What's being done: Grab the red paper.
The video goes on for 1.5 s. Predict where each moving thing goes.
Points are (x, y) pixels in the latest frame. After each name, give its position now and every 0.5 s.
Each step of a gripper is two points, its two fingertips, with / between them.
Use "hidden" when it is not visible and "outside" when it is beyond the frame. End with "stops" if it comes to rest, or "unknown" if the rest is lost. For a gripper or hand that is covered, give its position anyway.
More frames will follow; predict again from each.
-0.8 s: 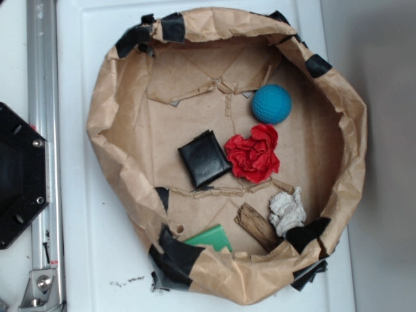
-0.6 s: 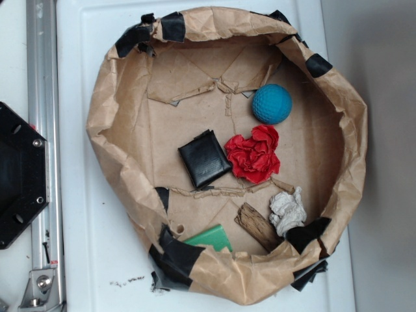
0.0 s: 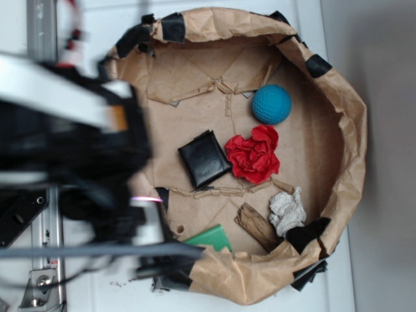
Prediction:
robot's right gripper: (127, 113)/(142, 195) (231, 122)/(257, 179) (257, 115)/(271, 162) (263, 118)/(269, 161)

